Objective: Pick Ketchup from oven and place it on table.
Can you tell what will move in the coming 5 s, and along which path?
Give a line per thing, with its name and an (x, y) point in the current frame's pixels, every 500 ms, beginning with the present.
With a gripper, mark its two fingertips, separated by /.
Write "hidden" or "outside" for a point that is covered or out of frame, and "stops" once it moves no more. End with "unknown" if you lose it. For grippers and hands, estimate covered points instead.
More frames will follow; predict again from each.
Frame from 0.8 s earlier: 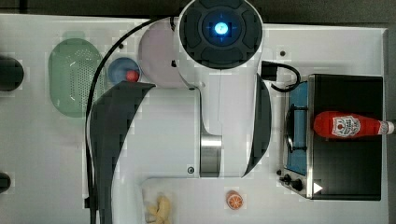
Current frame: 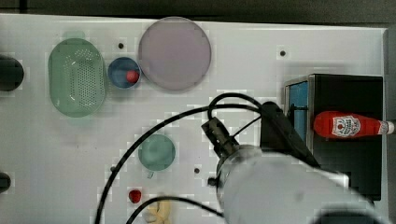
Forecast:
red ketchup bottle: (351, 126) (351, 126) (351, 126) hidden hidden hidden (284, 84) (231, 87) (231, 103) (231, 112) hidden
gripper: (250, 175)/(223, 134) (309, 158)/(296, 118) (357, 157)/(353, 122) (354, 139)/(353, 107) (337, 135)/(337, 113) (344, 123)/(342, 98) (290, 90)/(276, 58) (208, 110)/(193, 91) (218, 131)/(206, 114) (222, 135)/(207, 116) (214, 139)/(197, 117)

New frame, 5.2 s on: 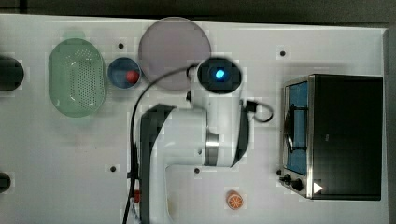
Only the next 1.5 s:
gripper: (223, 117)/(203, 89) (228, 105)/(201, 69) (227, 114)/(202, 81) (229, 118)/(203, 84)

